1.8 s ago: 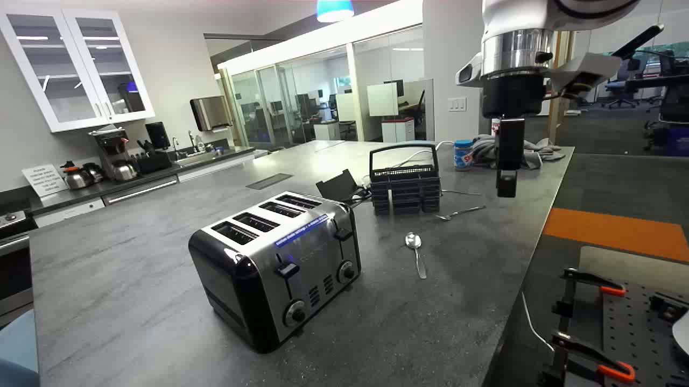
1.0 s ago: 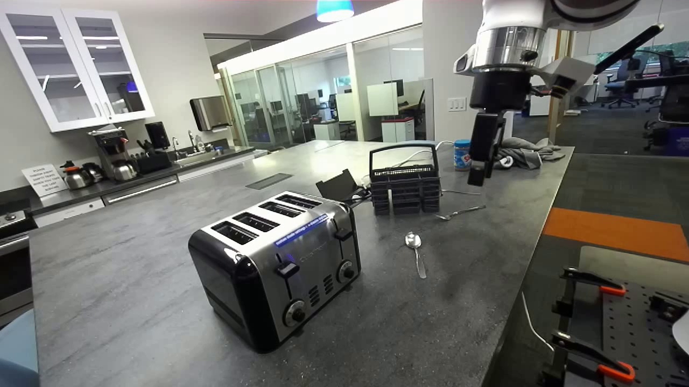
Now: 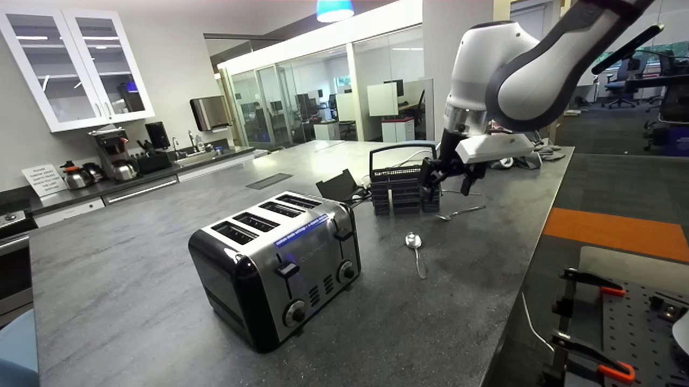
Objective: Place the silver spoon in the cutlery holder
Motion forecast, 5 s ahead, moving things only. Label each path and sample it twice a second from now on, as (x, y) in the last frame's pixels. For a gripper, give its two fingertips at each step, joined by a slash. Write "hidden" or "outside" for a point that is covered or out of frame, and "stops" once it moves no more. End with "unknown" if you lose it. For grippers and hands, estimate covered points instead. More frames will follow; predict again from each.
silver spoon: (416, 254) (416, 254) (416, 254) (416, 254) (416, 254) (416, 254) (416, 254) (416, 254) (411, 231) (407, 201) (408, 179)
gripper: (462, 191)/(430, 197) (460, 214)/(426, 220) (460, 216)/(424, 221) (444, 227)/(408, 230) (440, 238)/(405, 241) (435, 244)/(400, 246) (427, 250)/(407, 251) (417, 250)/(414, 250) (411, 231)/(408, 231) (403, 190)/(400, 191) (406, 167)/(403, 168)

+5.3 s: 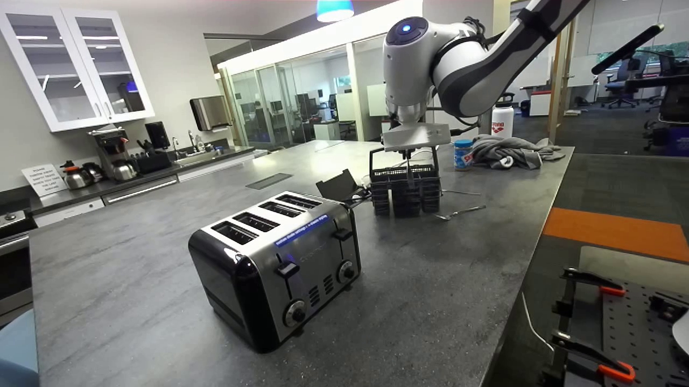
silver spoon: (409, 169) (404, 157) (401, 152) hidden hidden hidden hidden hidden hidden hidden hidden
gripper: (407, 156)/(404, 157) (400, 139)/(398, 139) (397, 139)/(394, 139) (394, 127)/(391, 127) (384, 124)/(381, 125) (382, 138)/(380, 138) (381, 150)/(379, 150) (382, 158)/(380, 159) (386, 168)/(381, 169) (389, 163)/(370, 168) (384, 142)/(356, 146)

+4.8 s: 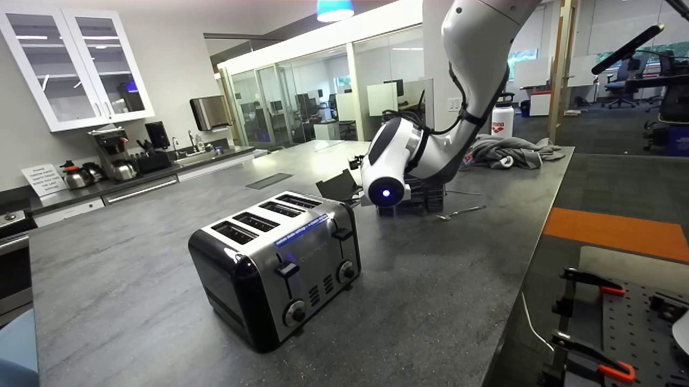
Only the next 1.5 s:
gripper: (387, 153)/(359, 158) (383, 129)/(354, 131) (386, 122)/(356, 123) (400, 125)/(370, 130)

